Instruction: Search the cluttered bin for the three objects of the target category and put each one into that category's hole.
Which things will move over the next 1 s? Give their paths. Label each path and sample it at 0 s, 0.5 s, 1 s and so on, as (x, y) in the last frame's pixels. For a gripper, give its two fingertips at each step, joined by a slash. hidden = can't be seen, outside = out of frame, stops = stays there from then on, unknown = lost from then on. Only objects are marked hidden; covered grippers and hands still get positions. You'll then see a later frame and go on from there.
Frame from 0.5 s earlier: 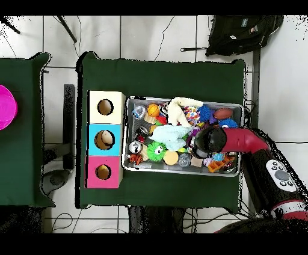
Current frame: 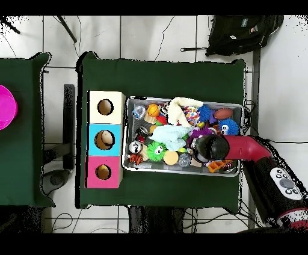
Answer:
purple spiky ball: (202, 136) (203, 133) (204, 125)
gripper: (194, 146)/(201, 149) (194, 143)/(202, 147) (195, 135)/(203, 139)

